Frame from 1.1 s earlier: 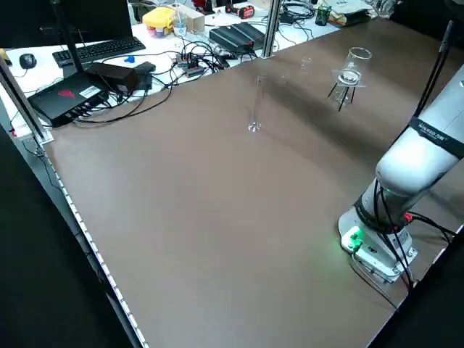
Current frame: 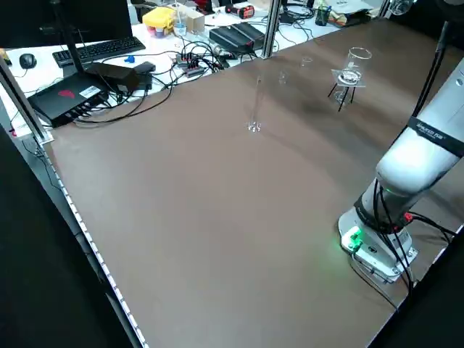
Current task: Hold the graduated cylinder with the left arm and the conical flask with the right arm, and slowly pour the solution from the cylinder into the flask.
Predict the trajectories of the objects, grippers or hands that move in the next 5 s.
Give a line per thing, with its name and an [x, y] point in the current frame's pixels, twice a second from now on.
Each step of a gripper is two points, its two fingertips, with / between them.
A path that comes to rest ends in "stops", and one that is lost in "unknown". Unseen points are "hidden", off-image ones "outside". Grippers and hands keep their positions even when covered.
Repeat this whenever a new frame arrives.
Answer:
clear glass conical flask: [402, 4] [401, 16] [401, 29] [402, 41] [402, 52] [402, 55] stops
right robot gripper: outside outside [390, 35]/[408, 38] [390, 46]/[408, 50] [390, 58]/[408, 62] [389, 61]/[408, 65] [389, 60]/[408, 65] [388, 60]/[407, 65] [390, 61]/[410, 66] [391, 60]/[410, 66] outside

